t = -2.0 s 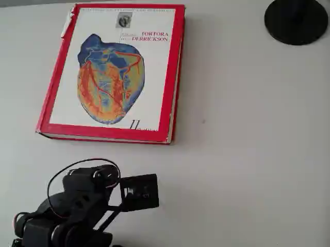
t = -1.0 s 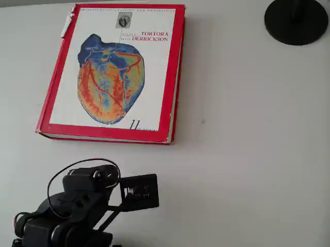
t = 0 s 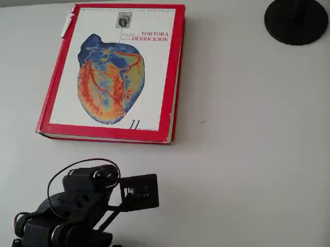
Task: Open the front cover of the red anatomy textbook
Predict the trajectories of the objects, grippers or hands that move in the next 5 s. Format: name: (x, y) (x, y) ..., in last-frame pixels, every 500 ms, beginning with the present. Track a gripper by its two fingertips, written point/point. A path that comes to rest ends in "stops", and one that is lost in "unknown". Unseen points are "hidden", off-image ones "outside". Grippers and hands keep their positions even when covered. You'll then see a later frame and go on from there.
red anatomy textbook: (116, 73) (116, 73) (116, 73) (116, 73) (116, 73) (115, 71) (110, 70) (101, 70) (93, 70) (89, 73) (88, 78)
black robot gripper: (110, 169)/(114, 174) (114, 165)/(118, 172) (130, 148)/(132, 160) (142, 129)/(144, 148) (149, 121)/(150, 141) (136, 104)/(139, 126) outside outside outside outside outside

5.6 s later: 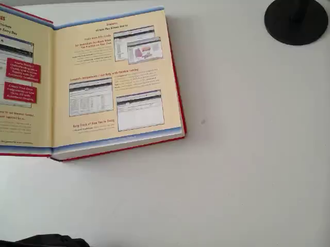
black robot gripper: outside outside outside outside outside (123, 174)/(127, 179) (121, 176)/(125, 180) (119, 178)/(123, 183) (117, 180)/(121, 185) stops

